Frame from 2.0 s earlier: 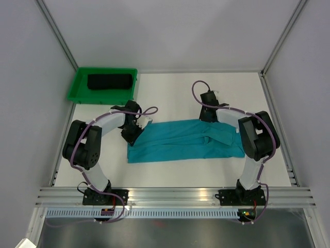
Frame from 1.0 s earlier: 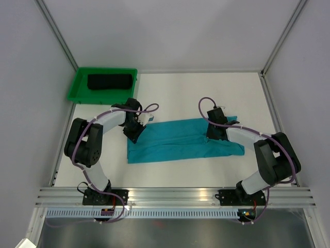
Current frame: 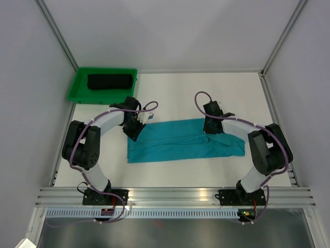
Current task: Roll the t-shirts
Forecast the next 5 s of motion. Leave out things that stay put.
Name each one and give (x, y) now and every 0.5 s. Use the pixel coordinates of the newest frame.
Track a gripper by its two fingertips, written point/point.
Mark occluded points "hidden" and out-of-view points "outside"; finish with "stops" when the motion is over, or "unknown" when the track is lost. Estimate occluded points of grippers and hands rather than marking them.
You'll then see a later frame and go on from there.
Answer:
teal t-shirt: (186, 140) (186, 140) (185, 137) (183, 134) (180, 129) (182, 125) (184, 122) (185, 122) (185, 122) (186, 123) (190, 126)
robot's left gripper: (135, 139)/(136, 140) (134, 132)/(136, 134) (133, 130)/(135, 132) (131, 132)/(133, 133) (127, 135)/(129, 137) (134, 141)/(136, 144) (148, 158)/(149, 162) (135, 153)/(136, 157) (141, 150)/(140, 156) (152, 156)/(149, 162) (163, 165)/(158, 172)
robot's right gripper: (208, 131)/(208, 131) (228, 133)/(228, 133) (238, 145)/(238, 145) (231, 101)/(231, 101) (229, 111)/(232, 114) (224, 97)/(224, 97) (212, 85)/(219, 89) (212, 111)/(220, 114) (190, 158)/(198, 160) (189, 162)/(189, 162) (204, 164)/(207, 165)

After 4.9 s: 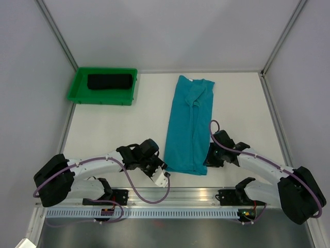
teal t-shirt: (190, 126) (190, 126) (190, 126) (190, 126) (190, 126) (190, 125) (190, 124) (190, 120) stops
robot's left gripper: (162, 165)/(158, 171) (165, 167)/(161, 172) (167, 161)/(163, 168) (170, 164)/(165, 170) (168, 167)/(162, 173) (169, 167)/(168, 169) (167, 165)/(167, 165) (165, 155)/(165, 155) (166, 150)/(166, 150) (165, 148)/(165, 148) (164, 148)/(164, 148)
robot's right gripper: (204, 164)/(205, 165) (200, 138)/(209, 136) (202, 158)/(205, 147) (203, 175)/(202, 166) (203, 177)/(202, 171) (202, 173)/(202, 172) (201, 170)/(201, 170) (200, 160)/(200, 160) (200, 150)/(202, 146) (197, 146)/(202, 143) (193, 157)/(201, 154)

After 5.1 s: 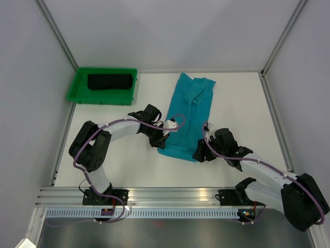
teal t-shirt: (188, 118) (187, 123) (187, 127) (187, 128) (187, 128) (187, 126) (186, 128) (186, 131) (185, 132) (186, 130) (186, 128)
robot's left gripper: (164, 148)/(164, 148) (165, 153)/(165, 153) (162, 157)/(162, 157) (162, 154)/(162, 154) (162, 154)/(162, 154) (161, 151)/(161, 151) (160, 148)/(160, 148) (161, 154)/(161, 154) (159, 152)/(159, 152) (160, 145)/(160, 145) (160, 145)/(160, 145)
robot's right gripper: (193, 157)/(200, 154) (194, 163)/(194, 163) (193, 168)/(198, 167) (190, 171)/(195, 169) (191, 173)/(191, 173) (189, 168)/(189, 168) (187, 171)/(187, 171) (187, 175)/(191, 173) (186, 165)/(186, 165) (187, 166)/(187, 166) (190, 165)/(191, 165)

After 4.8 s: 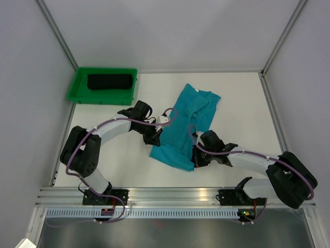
robot's left gripper: (160, 145)/(160, 145) (160, 145)/(160, 145) (159, 145)/(159, 145) (159, 145)/(159, 145) (159, 145)/(159, 145) (159, 145)/(159, 145) (159, 145)/(159, 145) (158, 146)/(158, 146) (156, 156)/(156, 156) (157, 153)/(157, 153) (156, 148)/(156, 153)
robot's right gripper: (189, 166)/(189, 166) (189, 164)/(193, 163) (188, 165)/(192, 163) (189, 162)/(194, 159) (185, 167)/(192, 163) (183, 169)/(187, 165) (186, 174)/(189, 172) (190, 171)/(190, 171) (190, 173)/(190, 173) (191, 177)/(191, 177) (192, 173)/(197, 173)

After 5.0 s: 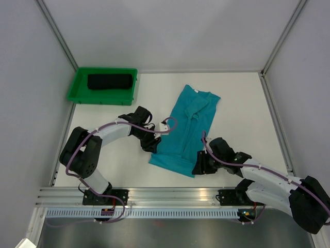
robot's left gripper: (155, 147)/(156, 152) (160, 149)/(160, 150) (158, 158)/(157, 162) (157, 162)/(154, 169) (159, 163)/(159, 163) (159, 163)/(159, 163) (159, 163)/(159, 163) (157, 159)/(157, 159) (154, 157)/(154, 157) stops
robot's right gripper: (192, 173)/(197, 172) (196, 162)/(196, 162) (193, 169)/(193, 169) (194, 163)/(195, 163) (192, 157)/(195, 155) (196, 165)/(202, 164) (199, 160)/(207, 160) (185, 164)/(190, 158) (179, 171)/(182, 162) (185, 173)/(187, 161) (189, 178)/(189, 167)

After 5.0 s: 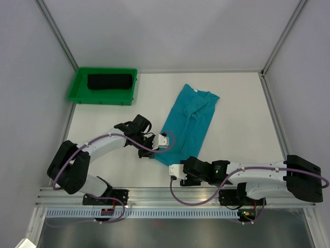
robot's left gripper: (154, 157)/(154, 157) (155, 157)/(155, 157) (158, 158)/(158, 158) (160, 150)/(160, 150) (153, 154)/(153, 154) (148, 157)/(148, 157) (151, 159)/(151, 159) (155, 155)/(155, 155) (157, 152)/(157, 152) stops
robot's right gripper: (189, 178)/(189, 167) (188, 173)/(188, 173) (193, 169)/(193, 169) (192, 161)/(192, 161) (188, 159)/(188, 159) (187, 166)/(187, 166) (188, 172)/(188, 172) (190, 172)/(190, 171) (189, 166)/(194, 165) (192, 170)/(192, 170) (195, 170)/(195, 170)

